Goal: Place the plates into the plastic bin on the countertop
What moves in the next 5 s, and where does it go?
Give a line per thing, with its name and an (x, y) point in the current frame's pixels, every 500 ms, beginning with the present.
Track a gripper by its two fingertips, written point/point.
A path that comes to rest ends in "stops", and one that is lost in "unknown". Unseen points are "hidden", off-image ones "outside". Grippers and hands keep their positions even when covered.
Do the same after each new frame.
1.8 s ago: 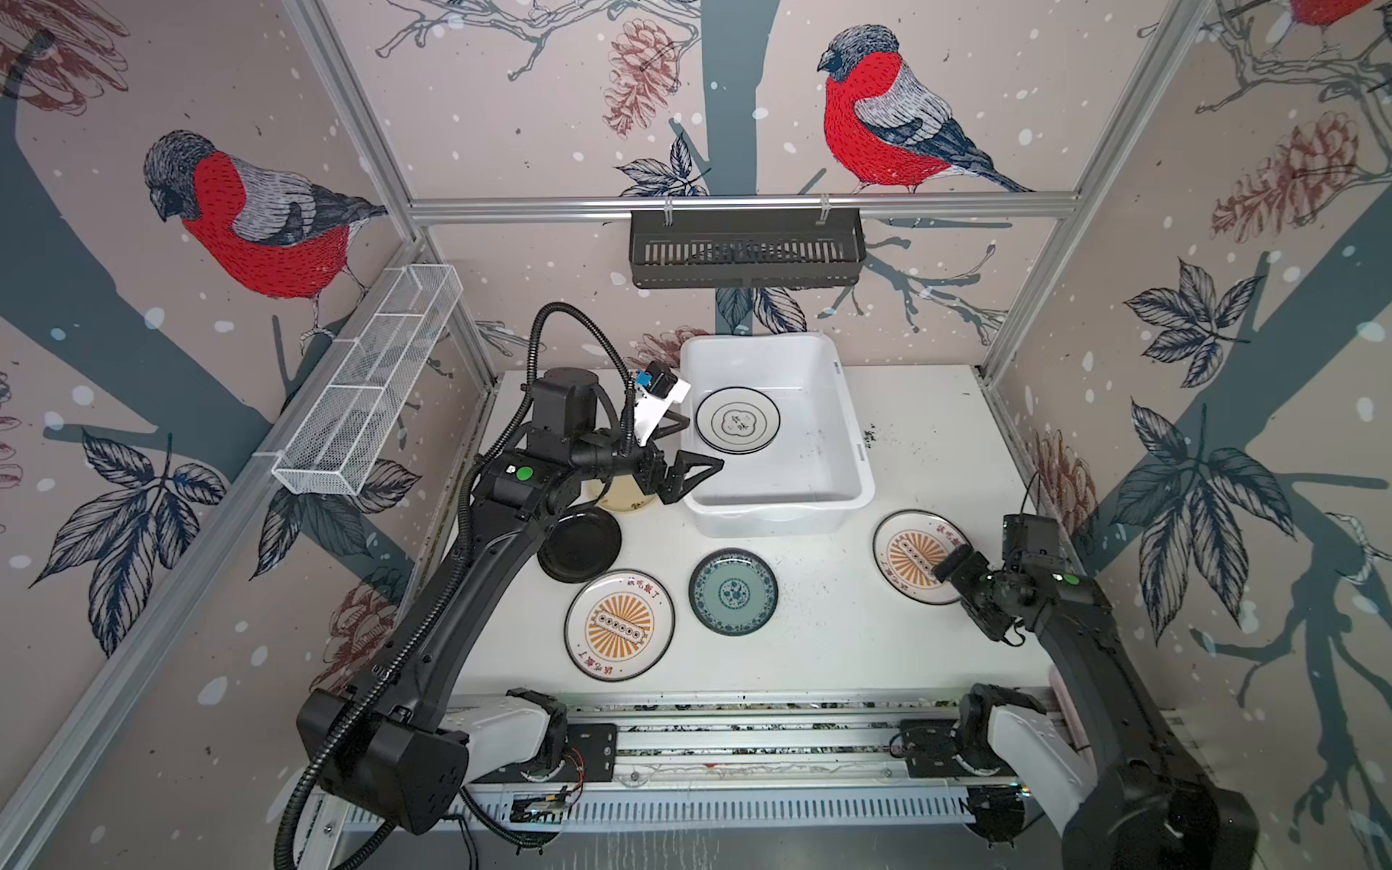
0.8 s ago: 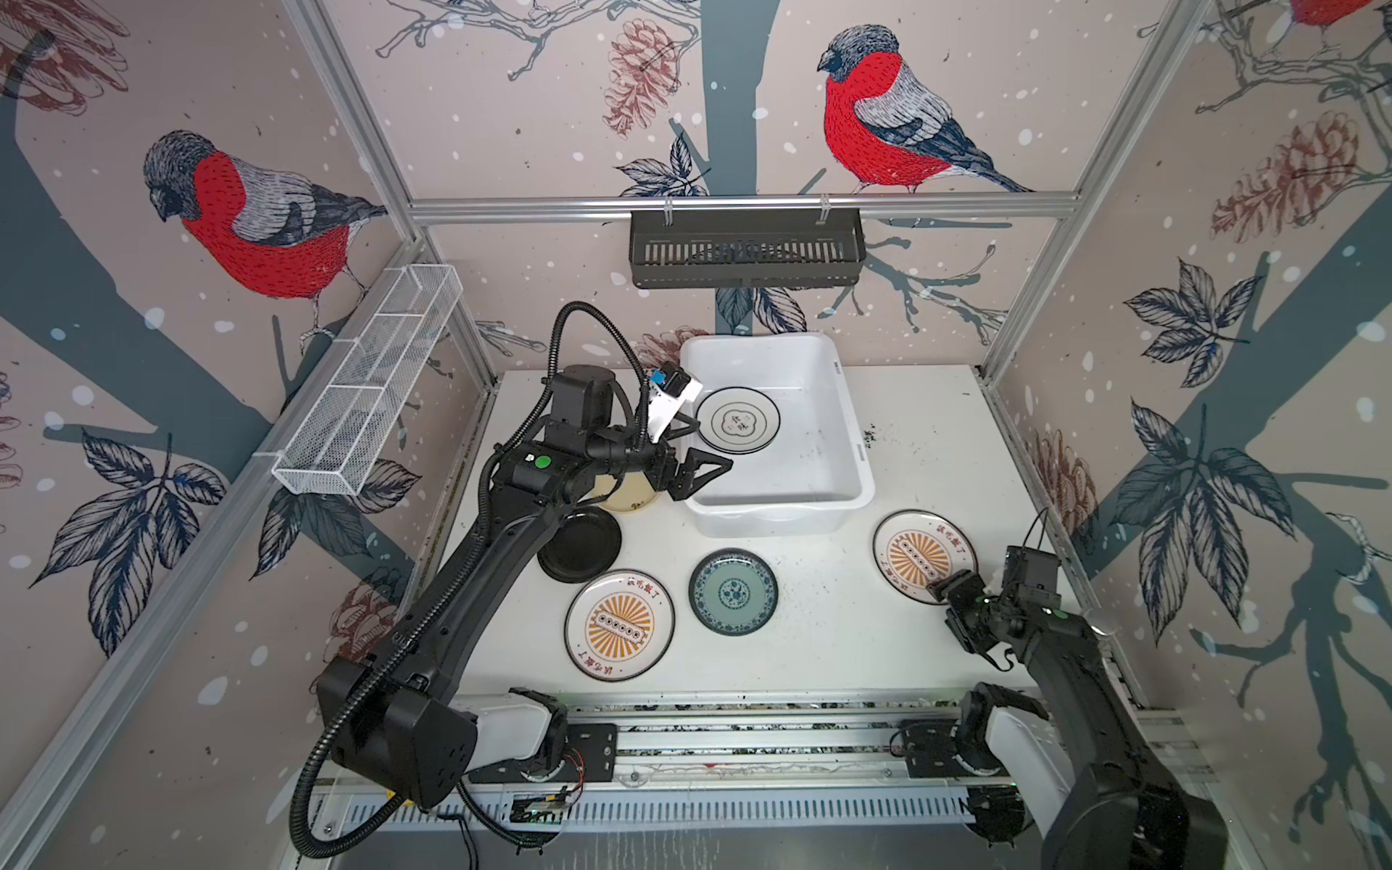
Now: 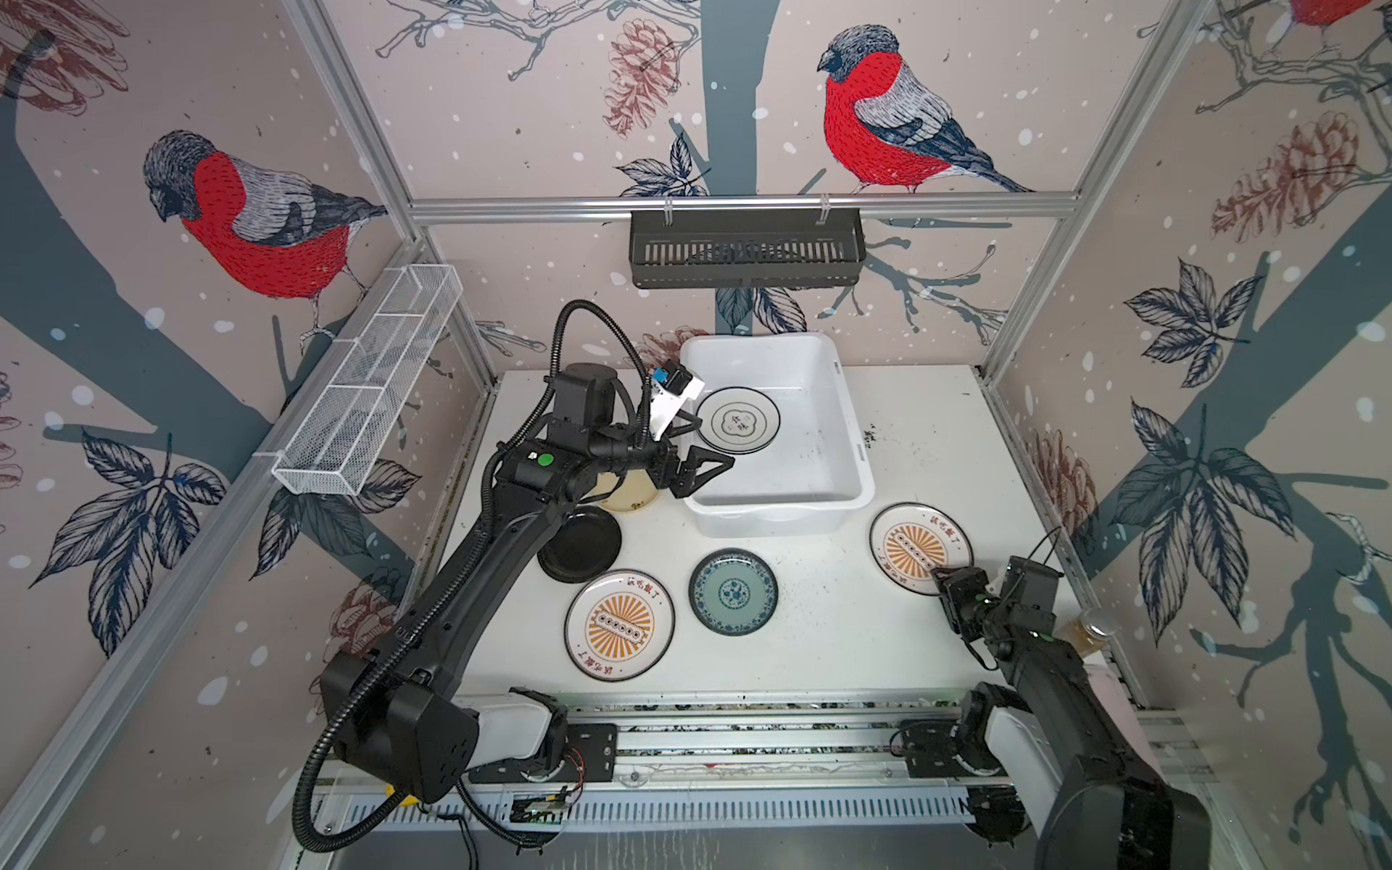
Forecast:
white plate with orange sunburst: (920, 548) (918, 542) (913, 537) (921, 522) (935, 498) (953, 459) (944, 411) (851, 387) (776, 387) (749, 400) (743, 408)
robot's right gripper: (934, 574)/(941, 596) (936, 577)/(940, 589) (936, 577)/(938, 582) (942, 564)/(943, 566) (962, 532)/(962, 534) (983, 495)/(984, 497) (978, 446)/(979, 448) (888, 405)/(890, 407) (811, 405)/(813, 406) (780, 412)/(781, 413) (770, 418)/(772, 419)

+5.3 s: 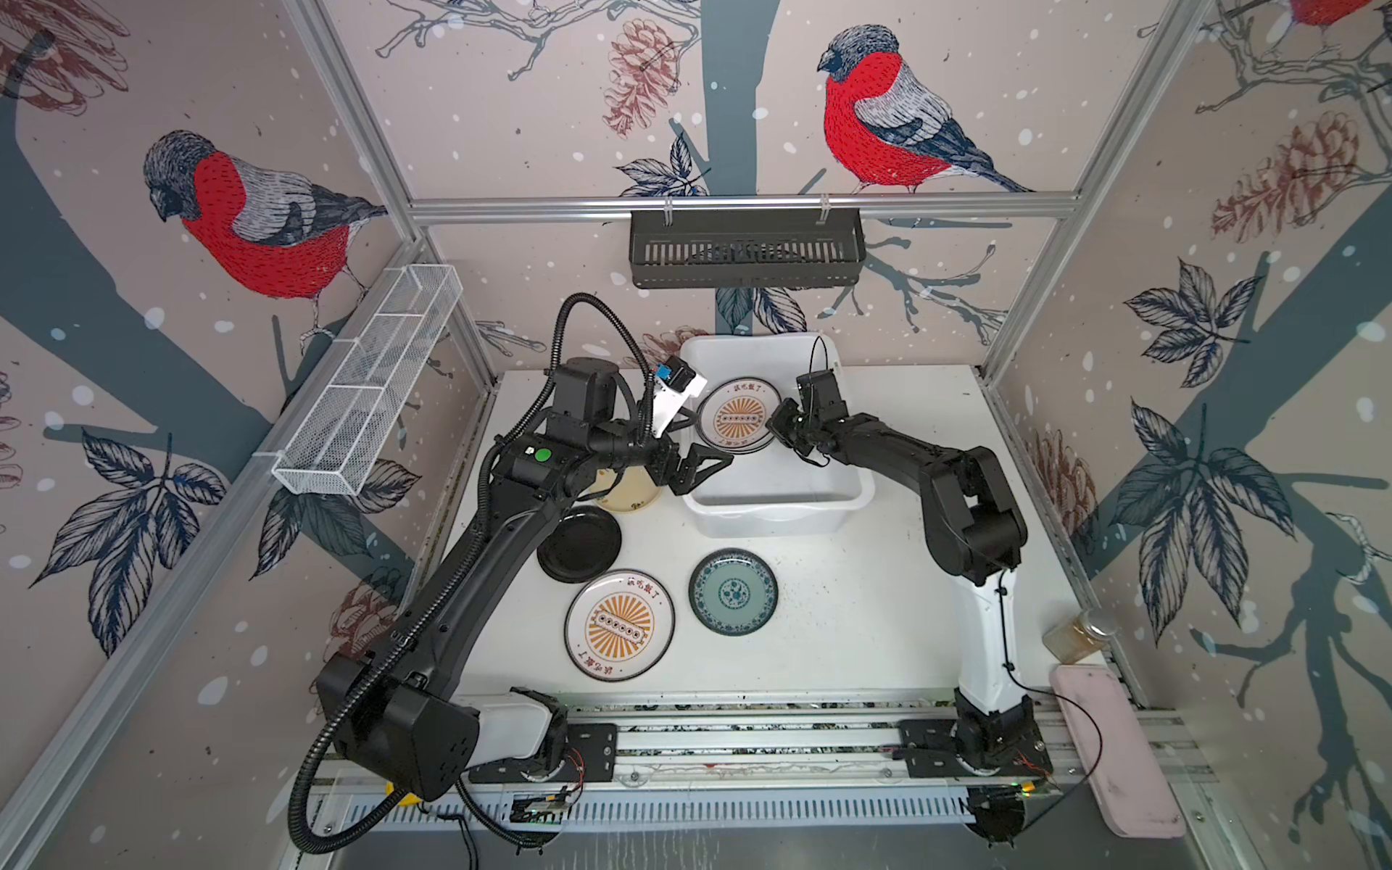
robot's left gripper: (699, 418)/(730, 458) (697, 417)/(729, 456) (697, 417)/(729, 456) (696, 416)/(729, 456) (681, 409)/(720, 448) (650, 420)/(690, 452) (641, 428)/(678, 456) (641, 426)/(678, 454) (629, 446)/(666, 481) (643, 445)/(678, 479) (647, 446)/(681, 481)
robot's right gripper: (769, 424)/(770, 425) (770, 425)/(773, 428) (767, 427)/(773, 433) (764, 428)/(773, 436) (766, 402)/(779, 413) (776, 441)/(793, 448) (740, 565)/(757, 564) (704, 603)/(721, 603) (670, 643)/(688, 643) (664, 639)/(680, 642) (660, 636)/(675, 640)

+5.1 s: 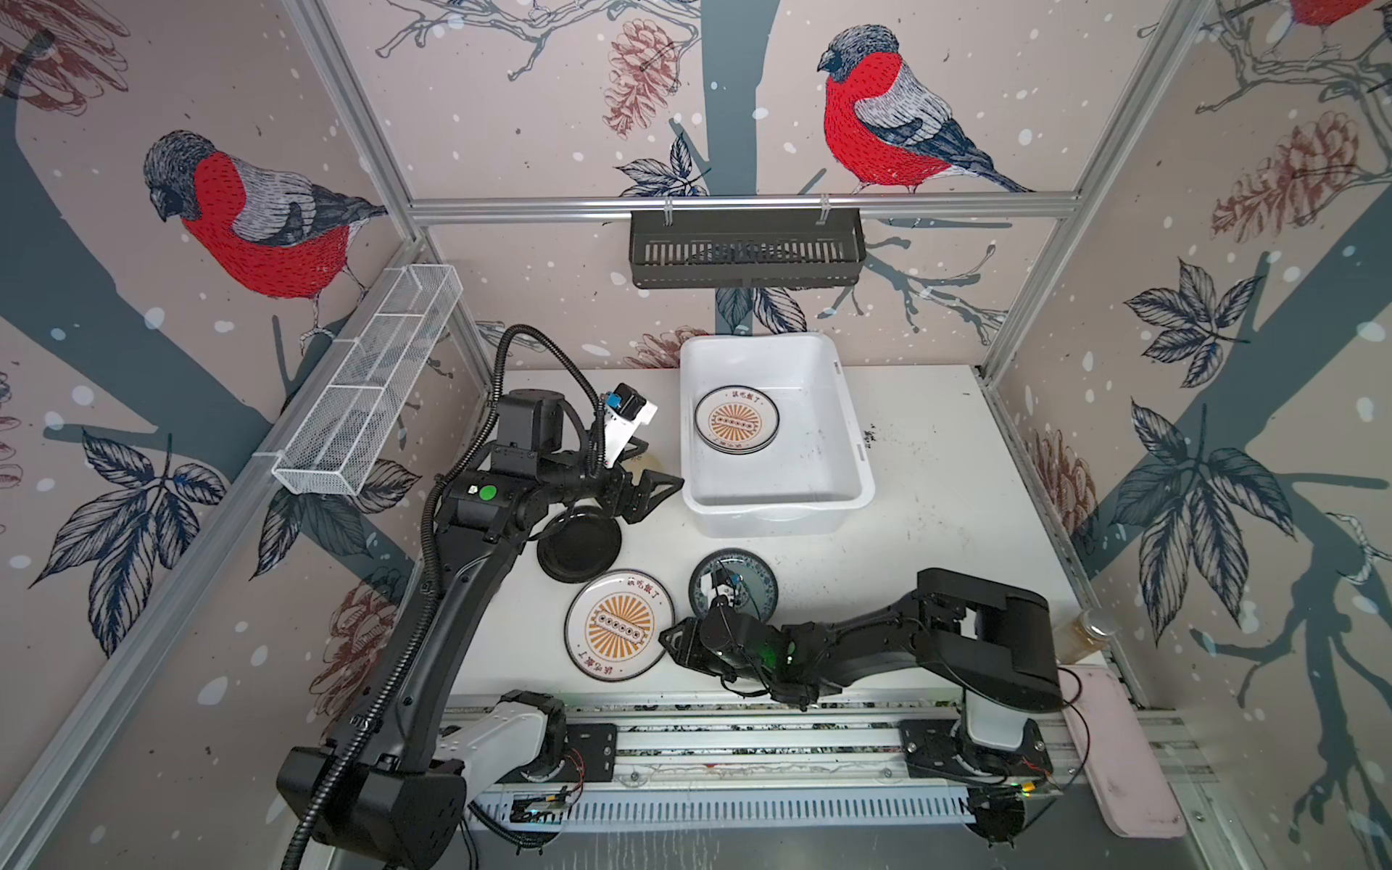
white plate with orange sunburst: (620, 624) (620, 624) (620, 624) (618, 622) (625, 625) (634, 629) (637, 631) (639, 633) (663, 580) (711, 481) (743, 412)
robot's left gripper: (648, 446)/(681, 482) (657, 450)/(689, 486) (659, 451)/(692, 488) (661, 451)/(694, 487) (663, 447)/(696, 483) (663, 437)/(697, 472) (660, 424)/(697, 457) (655, 395)/(696, 426) (630, 388)/(673, 415) (613, 383)/(657, 407) (654, 396)/(692, 427)
robot's right gripper: (661, 636)/(674, 640) (660, 630)/(672, 635) (661, 629)/(667, 632) (663, 627)/(664, 628) (669, 629)/(670, 629) (680, 633)/(681, 634) (680, 627)/(681, 628) (690, 625)/(692, 625) (711, 584)/(713, 584) (763, 477)/(765, 478) (786, 413)/(787, 414)

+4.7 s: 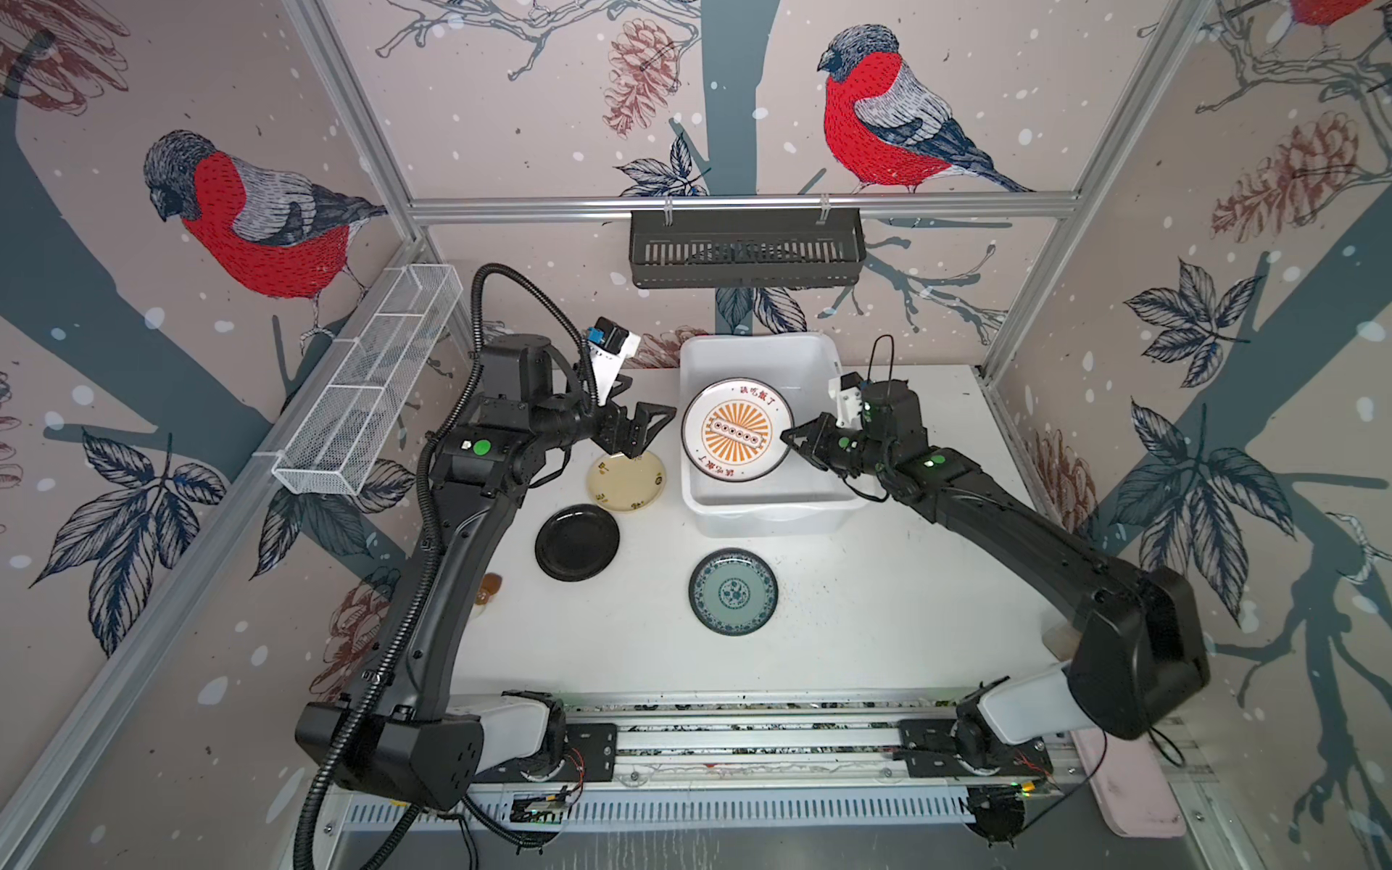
robot's left gripper: (632, 381)/(673, 411) (658, 393)/(695, 425) (666, 396)/(701, 426) (666, 396)/(701, 426) (665, 395)/(700, 426) (664, 395)/(700, 426) (664, 395)/(699, 426) (663, 394)/(699, 427) (665, 417)/(699, 451) (698, 440)/(726, 478) (718, 454)/(744, 496)
robot's right gripper: (782, 436)/(784, 437) (782, 415)/(784, 416) (779, 418)/(780, 419) (776, 417)/(777, 418) (775, 419)/(776, 420) (773, 423)/(777, 426) (773, 425)/(780, 431) (778, 399)/(788, 405) (811, 421)/(828, 429) (841, 541)/(857, 546) (819, 598)/(836, 603)

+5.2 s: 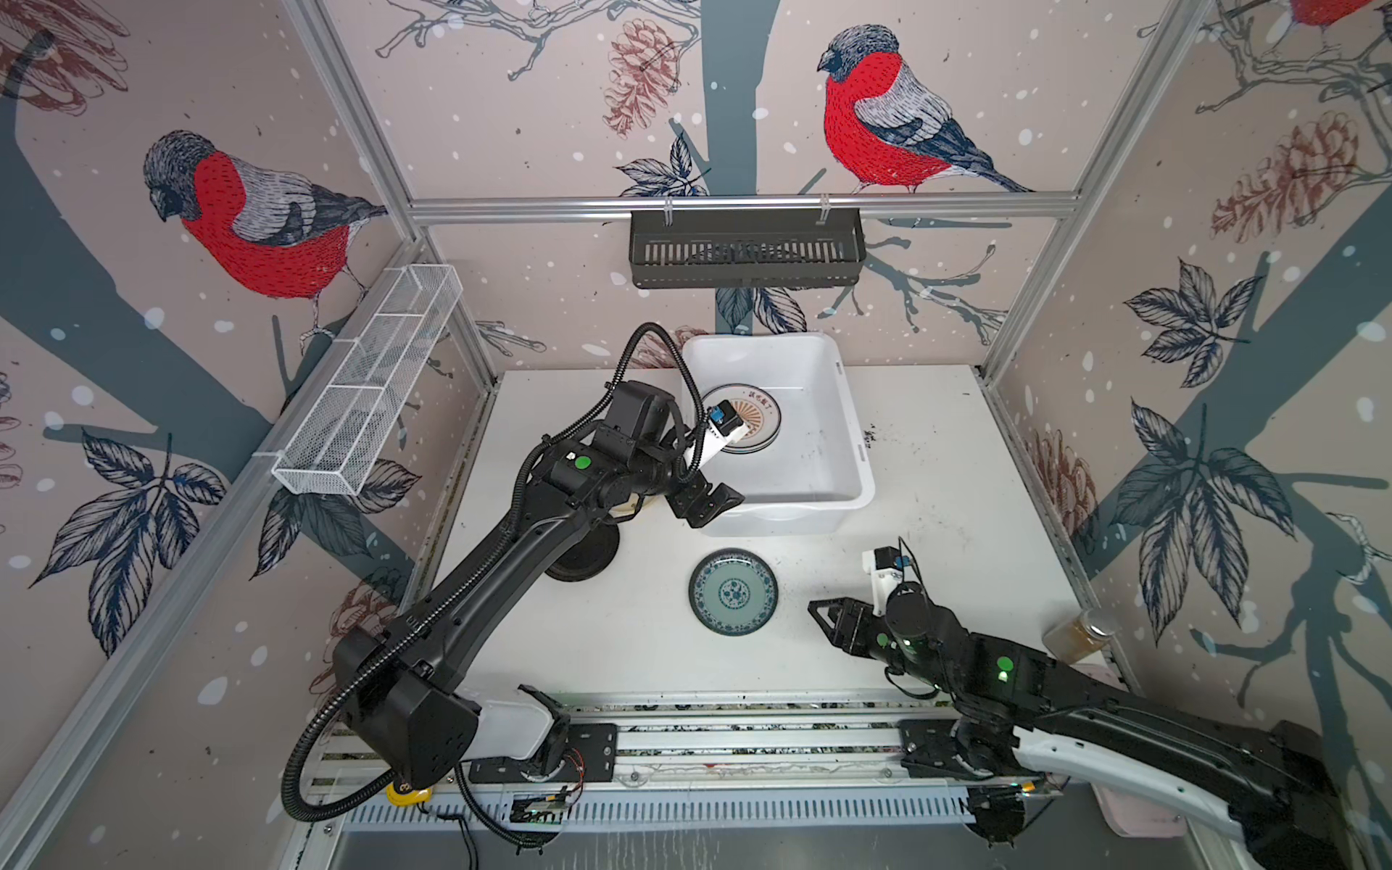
teal patterned plate: (733, 592) (733, 592) (733, 592) (731, 590) (733, 590) (735, 592) (750, 597) (766, 601) (768, 600) (759, 589) (762, 547)
robot's left gripper: (713, 455)/(741, 499) (706, 457)/(739, 505) (701, 456)/(735, 502) (702, 453)/(736, 499) (702, 453)/(736, 498) (705, 451)/(738, 496) (703, 435)/(738, 478) (698, 429)/(735, 469) (692, 426)/(730, 463) (684, 423)/(723, 459) (677, 420)/(717, 457)
robot's right gripper: (811, 606)/(829, 610) (790, 610)/(809, 616) (775, 609)/(789, 614) (762, 598)/(774, 603) (766, 598)/(769, 600) (774, 599)/(775, 600) (788, 599)/(789, 600) (811, 603)/(813, 604) (812, 600)/(813, 601) (801, 582)/(803, 583) (802, 554)/(804, 554)

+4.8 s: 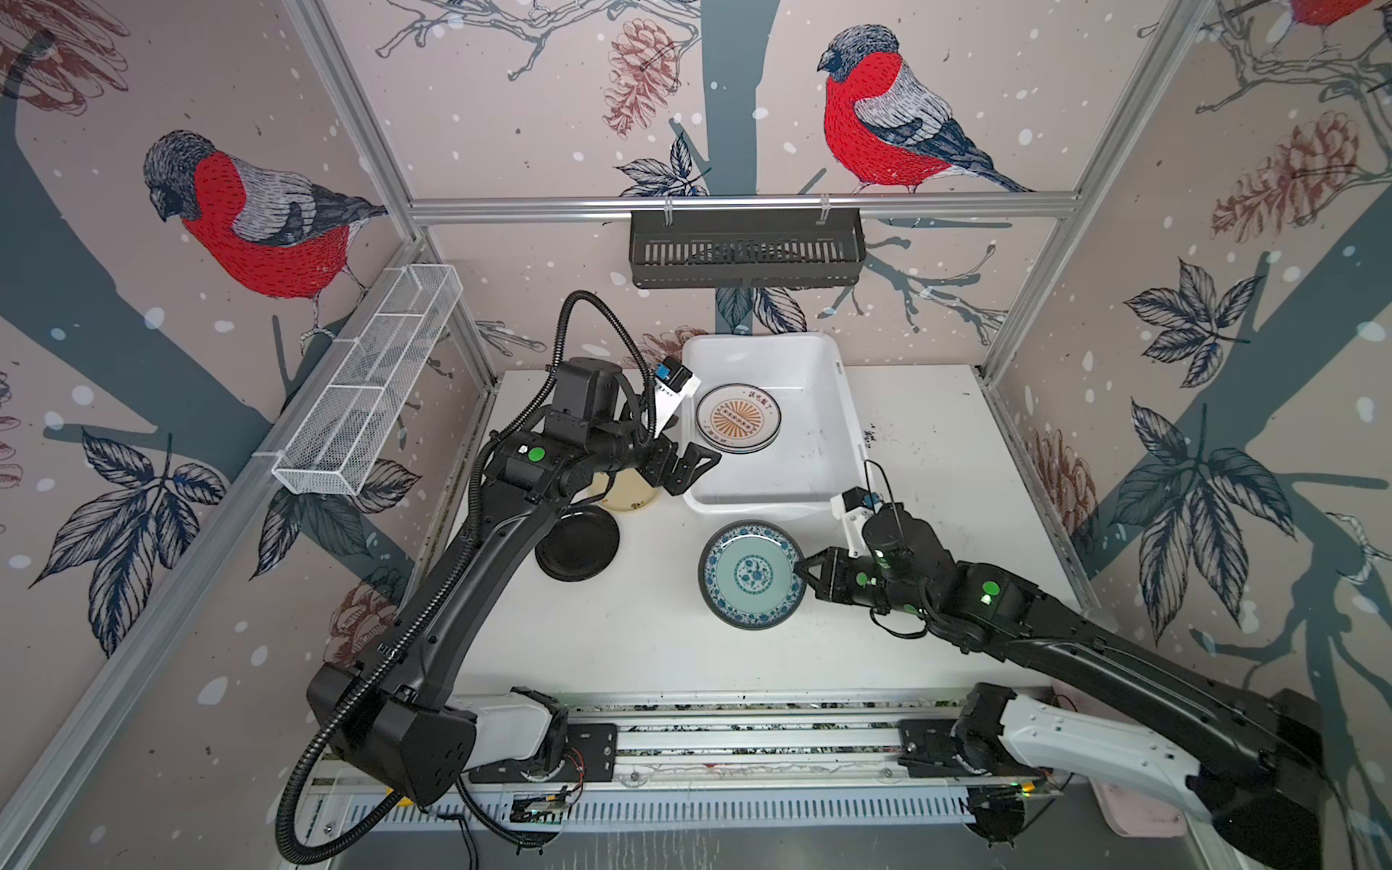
teal patterned plate: (753, 574) (776, 507) (790, 455) (781, 428) (759, 444) (745, 477) (743, 489) stops
robot's left gripper: (678, 420)/(718, 457) (674, 418)/(715, 456) (669, 397)/(712, 436) (648, 370)/(697, 404) (637, 362)/(689, 391) (635, 363)/(688, 389) (630, 363)/(683, 388) (630, 366)/(682, 390) (630, 367)/(682, 393) (631, 372)/(683, 397) (624, 382)/(676, 404)
robot's right gripper: (797, 567)/(798, 567) (820, 505)/(822, 506) (828, 457)/(830, 458) (813, 413)/(814, 413) (791, 425)/(793, 426) (774, 466)/(775, 466) (770, 478)/(772, 478) (767, 480)/(768, 480) (766, 485)/(773, 484) (762, 480)/(775, 480) (767, 464)/(784, 463)

